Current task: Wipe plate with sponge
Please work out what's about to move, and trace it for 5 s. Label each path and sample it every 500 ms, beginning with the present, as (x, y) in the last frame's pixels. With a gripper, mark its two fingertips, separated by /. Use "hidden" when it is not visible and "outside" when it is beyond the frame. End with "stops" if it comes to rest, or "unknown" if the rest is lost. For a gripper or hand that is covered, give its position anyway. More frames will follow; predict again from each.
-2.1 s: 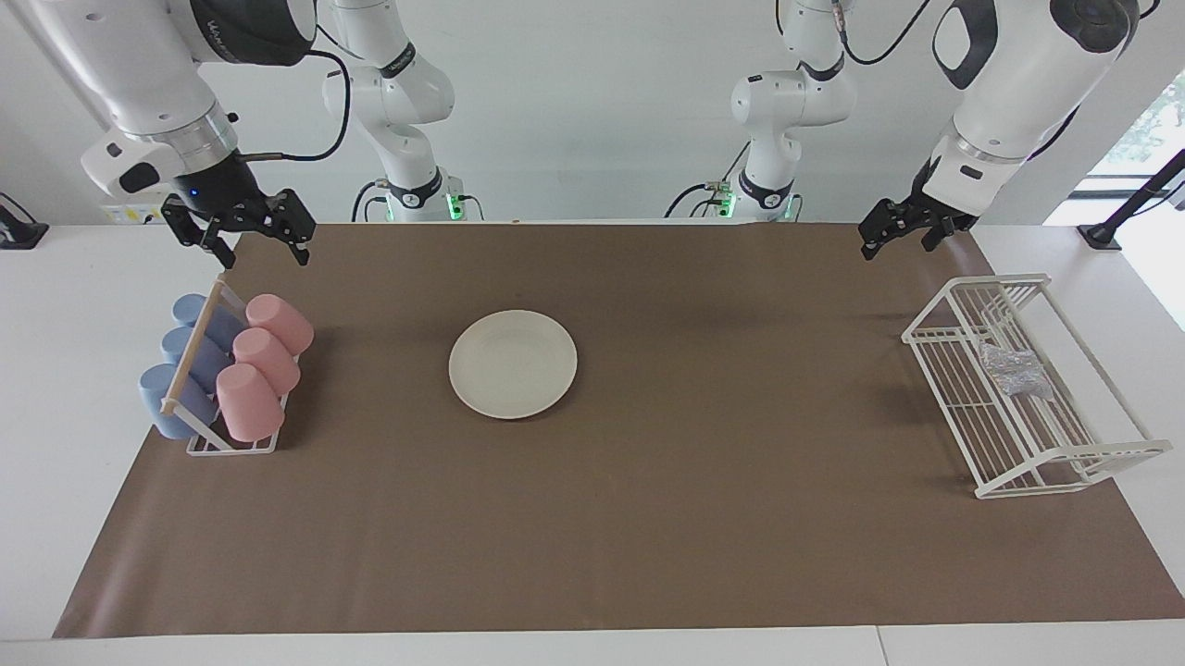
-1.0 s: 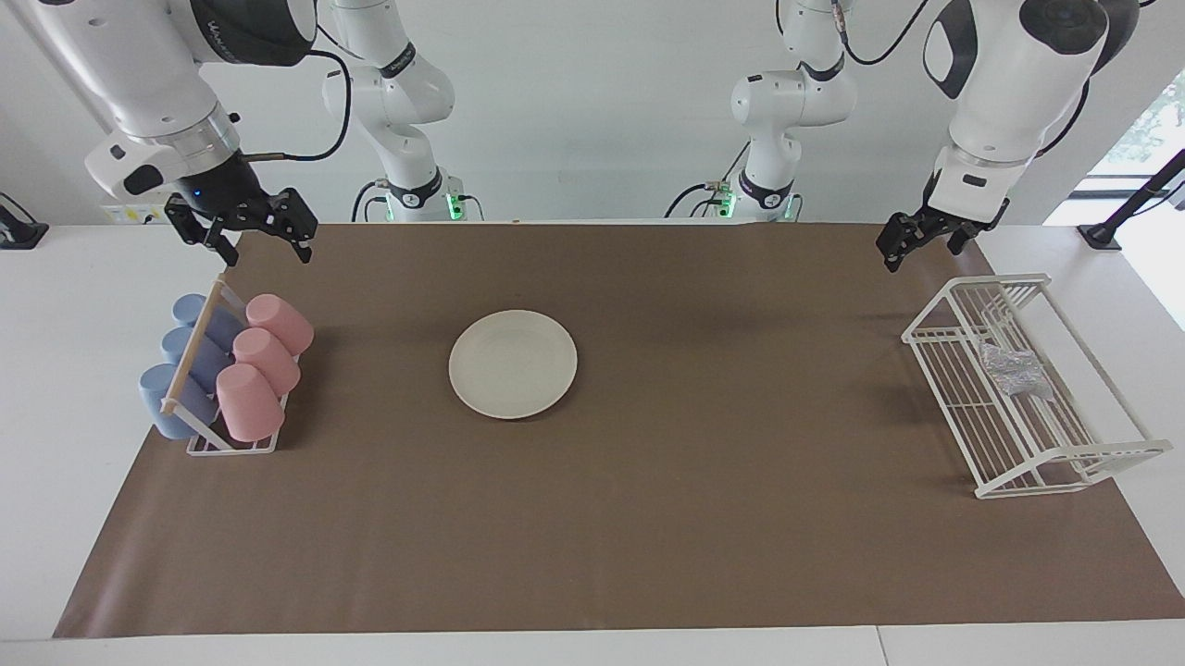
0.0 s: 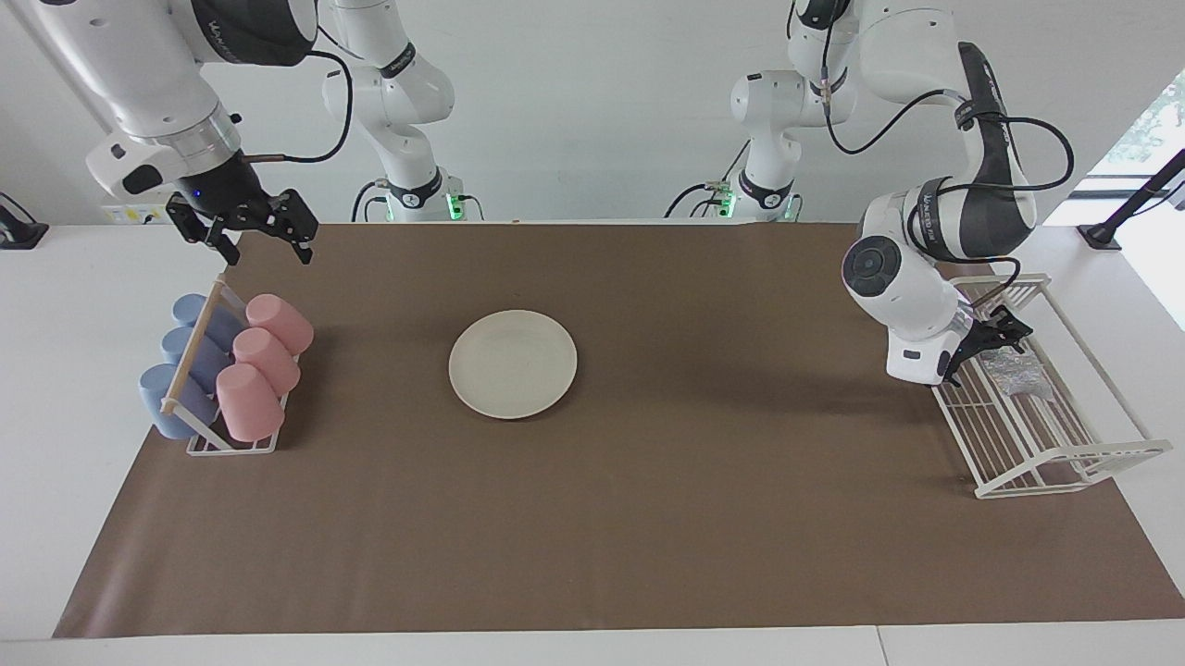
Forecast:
silver mesh sponge: (1015, 370) (1015, 370) (1016, 371) (937, 338) (842, 300) (749, 273) (654, 257) (610, 253) stops
robot's left gripper: (961, 381)/(1019, 349) (983, 381)/(1013, 365) (1002, 377)/(1004, 376) (967, 335)/(969, 334) (855, 291)/(857, 291) (759, 267)/(760, 268) (670, 252)/(670, 253) (627, 247)/(627, 248) stops
robot's right gripper: (237, 261)/(305, 260) (238, 261)/(305, 260) (238, 261)/(306, 260) (239, 259)/(305, 262) (242, 254)/(304, 264) (271, 233)/(323, 254) (317, 220)/(352, 251) (422, 205)/(438, 248) (487, 209)/(499, 252) (538, 217)/(547, 260) (575, 225)/(584, 267)

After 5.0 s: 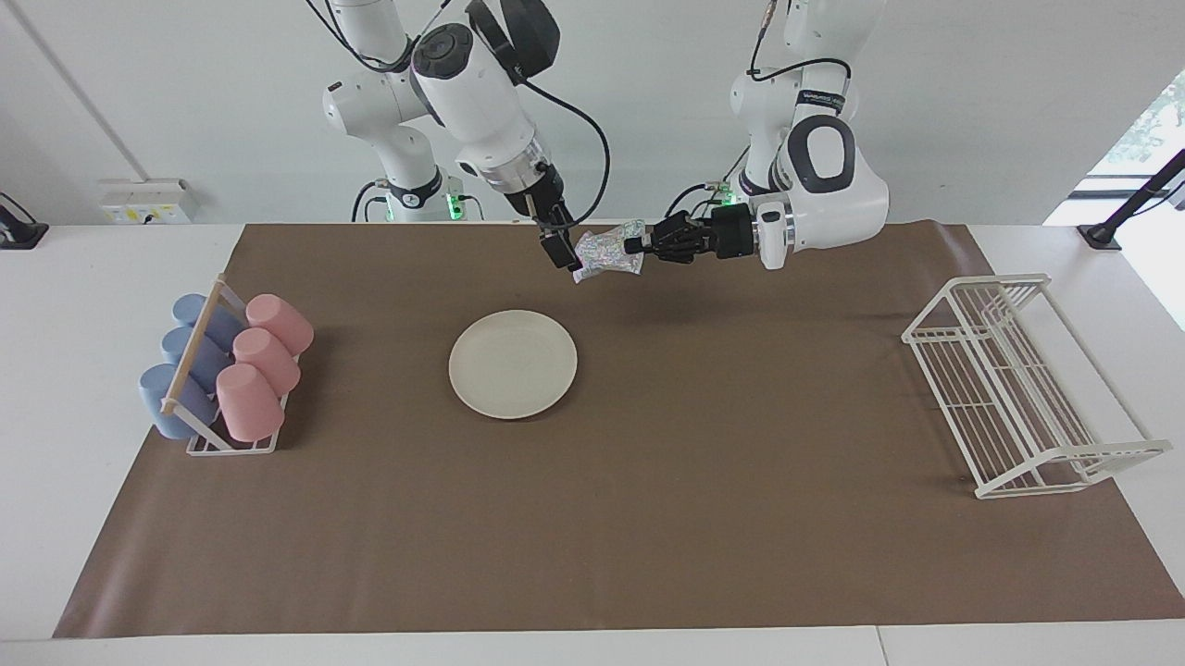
silver mesh sponge: (607, 252) (607, 252) (609, 252) (609, 255) (591, 277) (549, 326) (536, 347) (491, 366) (510, 360) (531, 354) (515, 363)
robot's left gripper: (626, 247)/(627, 248) (627, 248)/(628, 249) (628, 246)/(629, 248) (628, 245)/(629, 246) (630, 236)/(633, 253) (648, 238)/(655, 264) (695, 267)/(713, 288) (724, 283)/(753, 299) stops
robot's right gripper: (574, 226)/(582, 268) (591, 226)/(600, 267) (602, 236)/(609, 270) (609, 257)/(611, 262) (588, 283)/(589, 287) (545, 332)/(546, 335) (532, 350)/(534, 354) (487, 369)/(488, 373) (500, 364)/(502, 368) (534, 353)/(536, 356) (499, 369)/(500, 372)

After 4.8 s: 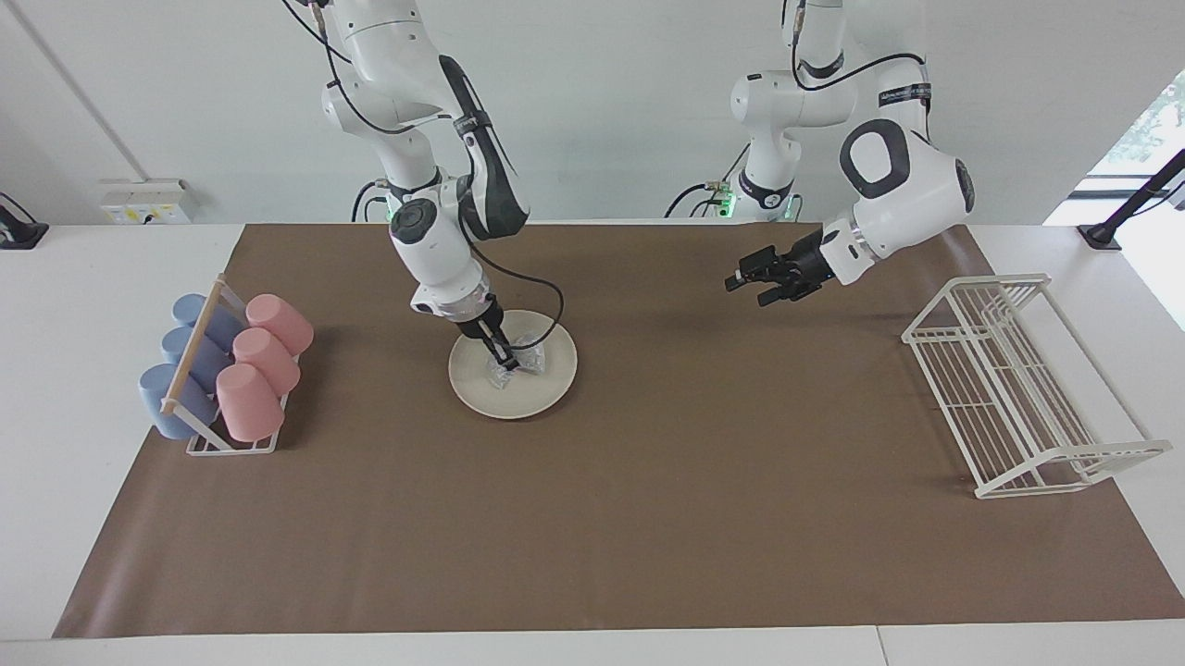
silver mesh sponge: (517, 363) (513, 363) (550, 347) (573, 309) (609, 262) (618, 239) (618, 235) (618, 235) (618, 235) (617, 235) (636, 242)
robot's left gripper: (728, 288)/(758, 302) (729, 289)/(759, 302) (729, 289)/(759, 302) (731, 289)/(760, 303) (724, 266)/(738, 284) (689, 233)/(692, 260) (660, 226)/(665, 254) (641, 238)/(643, 245) (641, 241)/(641, 242) (641, 242)/(642, 243) (654, 253)/(654, 253)
robot's right gripper: (511, 364)/(513, 367) (508, 365)/(510, 369) (546, 351)/(547, 354) (571, 317)/(573, 321) (608, 264)/(610, 268) (611, 240)/(613, 245) (614, 238)/(616, 242) (614, 238)/(616, 243) (613, 239)/(615, 244) (593, 230)/(608, 258) (509, 245)/(550, 272)

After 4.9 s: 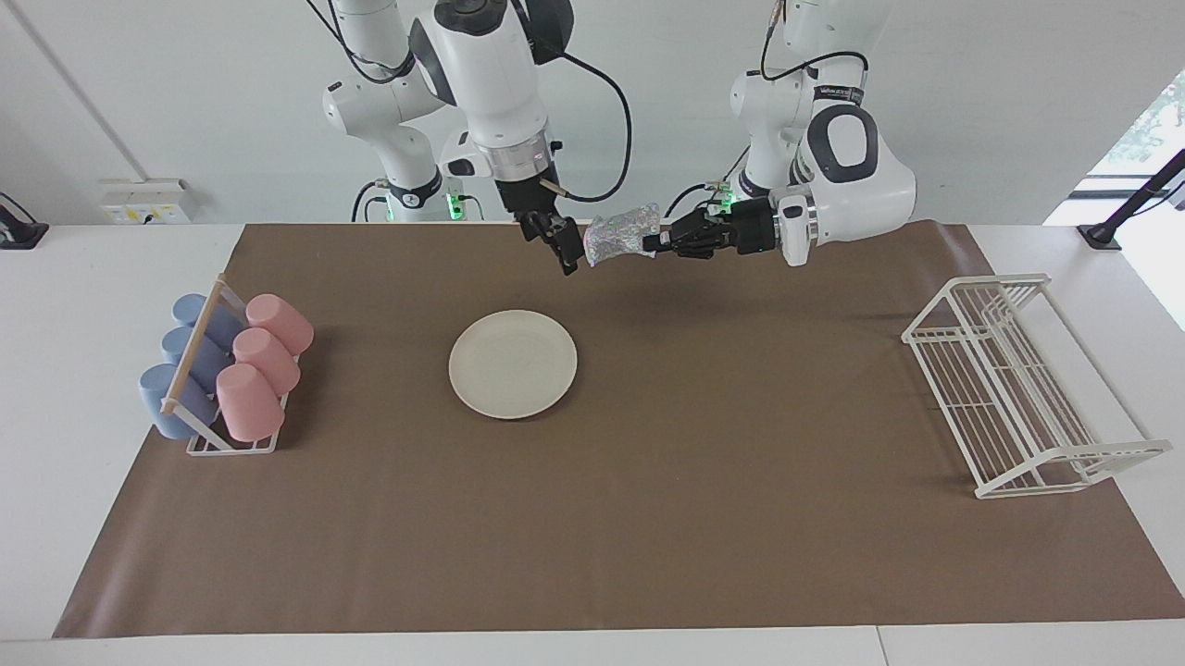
silver mesh sponge: (622, 235) (684, 265) (756, 293) (891, 305) (1018, 328) (1061, 362) (1044, 379) (1029, 378) stops
robot's left gripper: (647, 247)/(647, 248) (693, 279)/(693, 280) (767, 302)/(769, 302) (895, 296)/(897, 296) (1013, 314)/(1016, 313) (1050, 376)/(1052, 374) (1026, 382)/(1029, 381) (1015, 385)/(1019, 383) (981, 395)/(1036, 368) (950, 387)/(1009, 356) (927, 300)/(979, 275)
robot's right gripper: (529, 242)/(566, 272) (419, 254)/(473, 266) (334, 264)/(394, 263) (293, 260)/(360, 256) (253, 259)/(320, 255) (235, 258)/(302, 256) stops

